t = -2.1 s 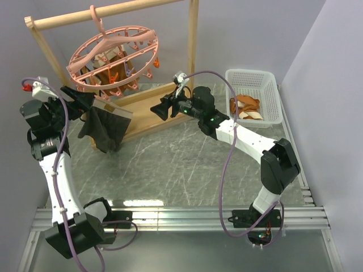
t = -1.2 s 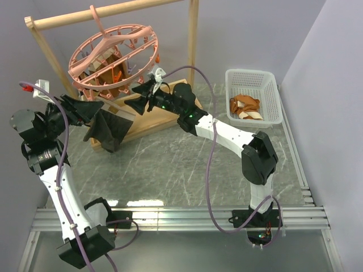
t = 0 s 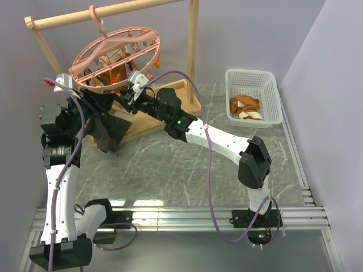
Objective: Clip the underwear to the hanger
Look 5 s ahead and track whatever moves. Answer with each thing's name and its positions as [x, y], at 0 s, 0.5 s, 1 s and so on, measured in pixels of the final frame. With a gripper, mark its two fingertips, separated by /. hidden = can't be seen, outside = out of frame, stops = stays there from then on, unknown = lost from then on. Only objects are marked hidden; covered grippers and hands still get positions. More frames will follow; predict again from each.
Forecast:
brown underwear: [113, 69] [111, 68] [110, 67] [109, 67] [103, 68] [110, 67] [110, 67] [113, 66] [113, 65] stops
khaki underwear: [92, 78] [89, 75] [88, 74] [88, 74] [83, 76] [88, 74] [89, 74] [91, 73] [90, 71] stops
robot's left gripper: [107, 94]/[115, 93] [110, 93]/[112, 92] [111, 93]/[112, 93] [112, 93]/[113, 93] [113, 92]/[115, 92] [107, 94]/[115, 92] [104, 93]/[113, 90] [107, 91]/[114, 89] [111, 89]/[111, 89] [112, 89]/[113, 89] [114, 89]/[114, 89]
robot's right gripper: [113, 97]/[116, 92] [110, 101]/[115, 94] [116, 102]/[121, 93] [114, 104]/[118, 94] [116, 102]/[117, 100] [113, 100]/[114, 98] [109, 100]/[111, 98] [109, 100]/[111, 98] [111, 106]/[116, 100] [131, 113]/[137, 111] [135, 121]/[141, 125]

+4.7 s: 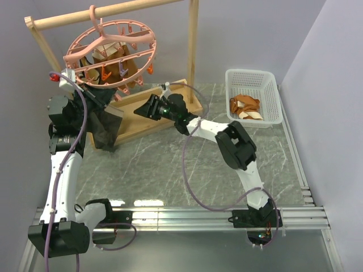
dark green underwear: [105, 124] [105, 124] [105, 124] [105, 124] [105, 124] [105, 124] [107, 123] [112, 120] [114, 118] stops
robot's right gripper: [134, 112]/[139, 114] [127, 113]/[132, 118] [123, 115]/[128, 119] [120, 115]/[125, 121] [118, 118]/[122, 122] [118, 119]/[120, 120] [122, 120]/[122, 120] [125, 109]/[125, 109] [121, 122]/[121, 122] [121, 115]/[121, 115] [119, 118]/[119, 118]

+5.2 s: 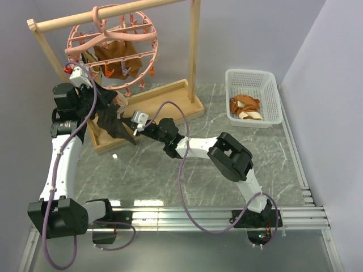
dark green underwear: [115, 117] [114, 117] [116, 117] [116, 117] [115, 120] [118, 118] [120, 114] [122, 110] [127, 111] [134, 114] [144, 117]
pink round clip hanger: [112, 47] [112, 47] [112, 47] [112, 46] [113, 47] [114, 48] [113, 49] [113, 50] [112, 52] [112, 53] [113, 56]
brown underwear: [117, 60] [117, 60] [117, 59] [117, 59] [117, 59] [118, 60] [115, 62] [112, 63] [106, 66] [99, 67] [98, 72]
khaki underwear: [91, 67] [92, 67] [92, 67] [91, 67] [92, 67] [94, 68] [91, 71] [92, 76] [91, 86] [91, 101] [101, 108]
robot's left gripper: [115, 93]/[115, 93] [115, 93]/[116, 93] [116, 93]/[116, 93] [116, 93]/[117, 93] [115, 92]/[118, 92] [114, 93]/[118, 92] [112, 93]/[120, 91] [103, 92]/[117, 89] [100, 97]/[118, 99] [99, 115]/[116, 110] [97, 129]/[115, 123]
robot's right gripper: [119, 118]/[119, 118] [116, 115]/[116, 115] [116, 110]/[116, 110] [116, 110]/[116, 110] [115, 104]/[115, 104] [117, 103]/[117, 103] [120, 101]/[120, 101] [122, 99]/[122, 99] [133, 92]/[133, 92] [146, 105]/[151, 97] [178, 110]/[192, 98]

